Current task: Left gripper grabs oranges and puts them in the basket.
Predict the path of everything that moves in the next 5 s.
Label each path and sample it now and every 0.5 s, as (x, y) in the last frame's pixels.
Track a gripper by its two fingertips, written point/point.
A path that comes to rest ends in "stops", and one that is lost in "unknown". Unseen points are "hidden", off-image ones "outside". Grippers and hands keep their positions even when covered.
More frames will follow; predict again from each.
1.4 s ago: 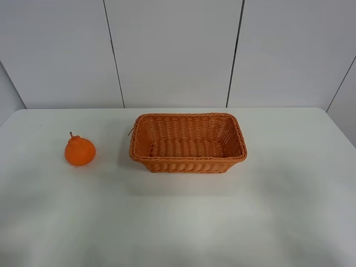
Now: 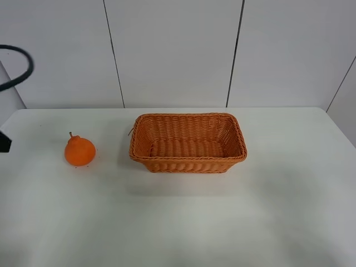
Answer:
orange with stem: (80, 151) (80, 151) (80, 151) (80, 151) (81, 154) (78, 150) (86, 111) (126, 104) (173, 129) (184, 144) (182, 143)
black left gripper: (0, 153)/(8, 152) (26, 116)/(59, 115) (55, 126)/(83, 125) (63, 142)/(90, 141) (67, 154)/(90, 154) (68, 145)/(80, 149) (77, 105)/(88, 110) (119, 98)/(129, 104) (169, 123)/(175, 129) (176, 138)/(191, 146) (167, 129)/(195, 138)

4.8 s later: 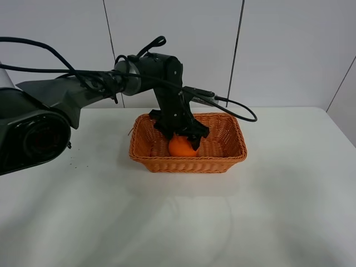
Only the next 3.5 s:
black left gripper: (169, 140)/(195, 150) (146, 115)/(174, 123) (103, 89)/(132, 93) (58, 96)/(88, 96) (34, 100)/(69, 99) (10, 140)/(38, 139) (0, 228)/(3, 226) outside

